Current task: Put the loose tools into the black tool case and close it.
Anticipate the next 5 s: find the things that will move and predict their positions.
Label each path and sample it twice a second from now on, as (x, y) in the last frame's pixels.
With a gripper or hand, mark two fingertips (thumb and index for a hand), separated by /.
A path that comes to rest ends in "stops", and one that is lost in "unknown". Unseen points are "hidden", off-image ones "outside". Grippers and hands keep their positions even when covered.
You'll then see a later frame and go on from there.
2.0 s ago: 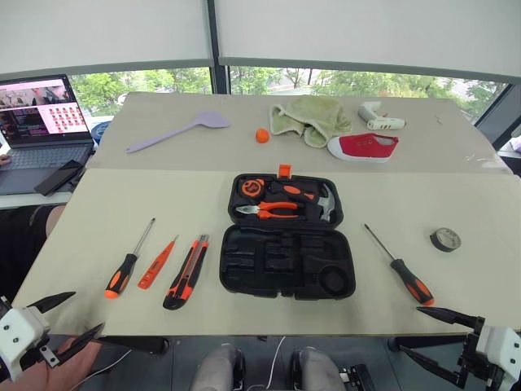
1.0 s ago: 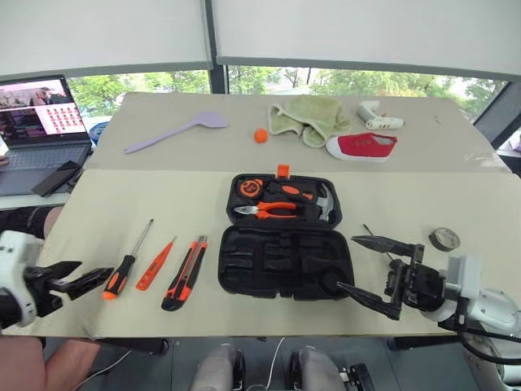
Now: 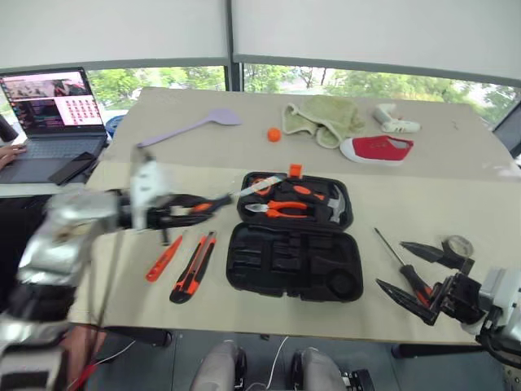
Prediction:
black and orange flathead screwdriver: (225, 200) (271, 224) (278, 236) (277, 236) (279, 236) (275, 236) stops
black and orange Phillips screwdriver: (412, 275) (408, 273) (408, 272) (409, 273) (410, 274) (405, 271) (407, 272) (366, 255) (326, 239) (304, 244) (301, 246)
orange voltage tester pen: (164, 259) (160, 261) (160, 261) (160, 261) hidden (159, 263) (160, 263) (158, 264) stops
roll of black tape: (457, 248) (451, 242) (451, 242) (452, 243) (453, 244) (447, 240) (449, 241) hidden hidden hidden hidden
left gripper: (212, 200)/(214, 214) (256, 219)/(256, 234) (270, 231)/(269, 243) (277, 233)/(271, 240) (288, 235)/(282, 239) (198, 220)/(205, 258) (194, 246)/(196, 292) (193, 245)/(198, 289) (192, 245)/(200, 286) (189, 253)/(200, 292) (187, 249)/(200, 289)
right gripper: (400, 243)/(375, 279) (408, 241)/(379, 275) (409, 240)/(376, 273) (402, 239)/(371, 271) (402, 241)/(370, 271) (473, 314)/(436, 334) (449, 288)/(422, 312) (401, 263)/(386, 284) (352, 239)/(349, 257) (322, 237)/(325, 253) (317, 239)/(318, 254)
person's hand: (15, 156)/(27, 149) (6, 162)/(18, 155) (6, 162)/(17, 155) (6, 162)/(18, 155) (11, 162)/(24, 155) (4, 167)/(15, 160) (8, 167)/(20, 160) (5, 165)/(15, 160) (2, 163)/(10, 159) stops

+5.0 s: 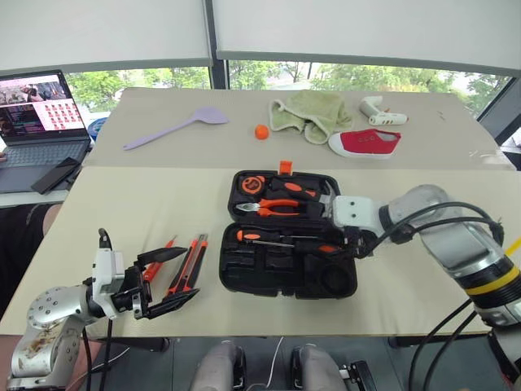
orange voltage tester pen: (155, 265) (155, 265) (151, 267) (154, 266) (158, 264) (162, 261) (166, 243) (260, 248) (261, 251) (264, 253) (265, 255)
left gripper: (187, 249)/(200, 289) (188, 248)/(199, 288) (173, 248)/(188, 286) (58, 291)/(90, 308) (71, 288)/(101, 300) (144, 259)/(164, 273) (159, 245)/(165, 252) (247, 239)/(247, 253) (248, 242)/(247, 256) (261, 240)/(259, 255) (267, 245)/(267, 256)
right gripper: (317, 239)/(318, 254) (298, 236)/(294, 244) (290, 241)/(289, 248) (347, 246)/(342, 280) (357, 242)/(352, 285) (345, 223)/(343, 272) (351, 222)/(344, 269) (370, 228)/(361, 270) (366, 231)/(357, 273) (366, 229)/(357, 271) (362, 225)/(353, 266)
person's hand: (1, 161)/(7, 157) (0, 162)/(5, 159) outside (0, 167)/(6, 164) (4, 166)/(12, 161) (8, 165)/(20, 157) (10, 162)/(22, 154) (1, 161)/(9, 158) (2, 160)/(13, 156) stops

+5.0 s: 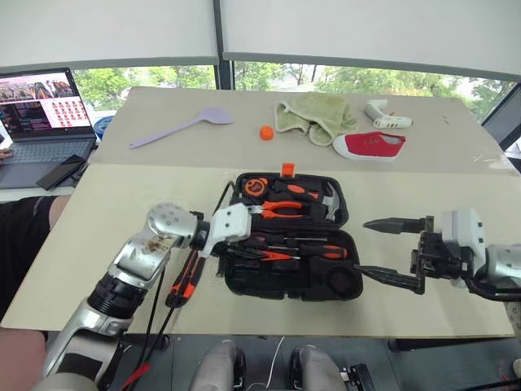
orange and black utility knife: (190, 271) (190, 270) (190, 270) (190, 270) (186, 273) (189, 271) (190, 269) (202, 267) (264, 265) (281, 274) (282, 278)
roll of black tape: hidden hidden hidden hidden (445, 238) (448, 241) (450, 241) (451, 242) stops
left gripper: (267, 245)/(267, 256) (270, 255)/(273, 261) (274, 246)/(272, 253) (275, 251)/(273, 257) (225, 222)/(237, 242) (121, 262)/(146, 281) (151, 258)/(174, 272) (196, 261)/(210, 272) (254, 257)/(257, 278) (270, 264)/(270, 286) (293, 254)/(284, 275)
right gripper: (362, 225)/(353, 266) (357, 223)/(348, 264) (357, 229)/(348, 269) (357, 230)/(348, 269) (373, 236)/(364, 278) (370, 244)/(365, 287) (350, 236)/(347, 283) (349, 236)/(346, 283) (380, 245)/(374, 292) (385, 251)/(375, 298) (383, 251)/(372, 297)

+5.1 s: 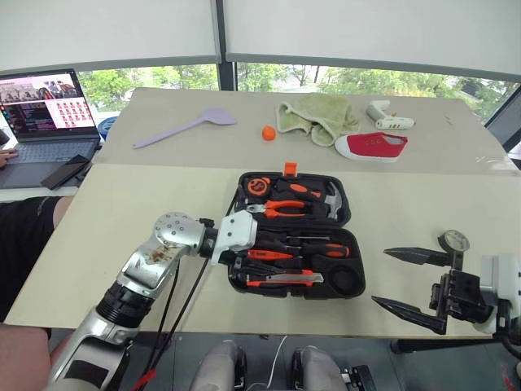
roll of black tape: (453, 242) (455, 244) (454, 244) (450, 240) (448, 238) (408, 240) (354, 248) (349, 276) (349, 278) (346, 280) (348, 285)
left gripper: (299, 251)/(287, 272) (291, 268)/(289, 274) (269, 233)/(266, 258) (261, 226)/(260, 264) (273, 227)/(270, 271) (257, 237)/(256, 283) (246, 245)/(244, 291) (236, 244)/(239, 286) (224, 232)/(230, 267) (217, 214)/(222, 223) (241, 230)/(240, 236)
right gripper: (383, 251)/(371, 296) (383, 255)/(370, 299) (454, 264)/(426, 294) (471, 253)/(442, 274) (446, 229)/(426, 247) (403, 237)/(396, 250) (357, 249)/(351, 260) (349, 278)/(344, 293) (346, 261)/(348, 290) (362, 226)/(358, 243) (349, 233)/(350, 239)
person's hand: (7, 161)/(18, 155) (11, 163)/(23, 156) (11, 165)/(23, 157) (6, 167)/(17, 161) (2, 167)/(13, 163) (2, 167)/(12, 163) (1, 167)/(11, 163) (4, 165)/(16, 159) (3, 164)/(15, 158) (2, 163)/(12, 157) (1, 162)/(9, 158)

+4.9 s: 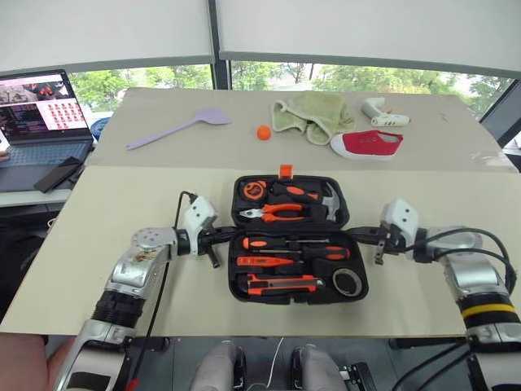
black and orange flathead screwdriver: (279, 243) (282, 252) (284, 251) (283, 252) (282, 244) (267, 242) hidden hidden hidden hidden hidden
black and orange Phillips screwdriver: (309, 253) (313, 263) (315, 263) (315, 265) (312, 257) (296, 256) hidden hidden hidden hidden hidden
orange voltage tester pen: (267, 261) (269, 270) (270, 270) (269, 272) (269, 263) (251, 261) hidden hidden hidden hidden hidden
orange and black utility knife: (281, 284) (283, 296) (285, 296) (284, 297) (282, 287) (261, 285) hidden hidden hidden hidden hidden
roll of black tape: (347, 283) (351, 296) (353, 296) (353, 298) (348, 288) (329, 288) hidden hidden hidden hidden hidden
black tool case: (295, 240) (298, 250) (300, 250) (300, 251) (297, 242) (282, 236) (274, 256) (267, 265) (260, 274) (261, 256) (263, 253)
left gripper: (243, 228)/(242, 234) (232, 239)/(234, 245) (218, 202)/(237, 211) (251, 212)/(249, 218) (243, 206)/(243, 212) (218, 204)/(220, 210) (217, 216)/(219, 222) (221, 218)/(223, 223) (225, 219)/(227, 223) (211, 231)/(212, 237) (221, 215)/(221, 219)
right gripper: (346, 231)/(348, 236) (359, 244)/(359, 248) (356, 213)/(355, 217) (343, 219)/(343, 224) (347, 212)/(347, 218) (349, 214)/(348, 220) (342, 253)/(339, 259) (330, 284)/(328, 289) (317, 314)/(317, 319) (327, 247)/(327, 252) (343, 266)/(343, 271)

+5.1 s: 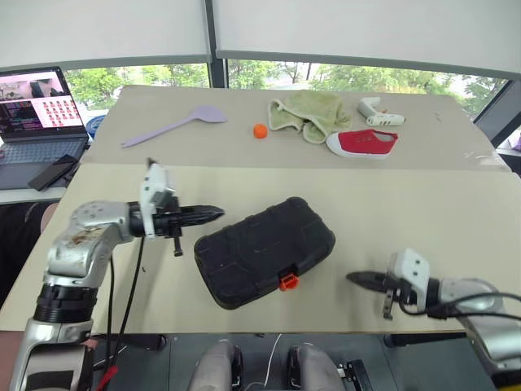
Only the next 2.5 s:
left gripper: (224, 210)/(224, 214) (275, 244)/(274, 248) (274, 247)/(274, 251) (274, 243)/(274, 247) stops
right gripper: (347, 275)/(347, 279) (296, 292)/(296, 296) (284, 288)/(284, 292) (281, 282)/(281, 286) (281, 275)/(281, 279) (280, 275)/(280, 279)
person's hand: (0, 157)/(3, 155) (2, 164)/(13, 160) (2, 170)/(13, 166) (1, 173)/(8, 170) (0, 175)/(6, 171) (0, 175)/(5, 172)

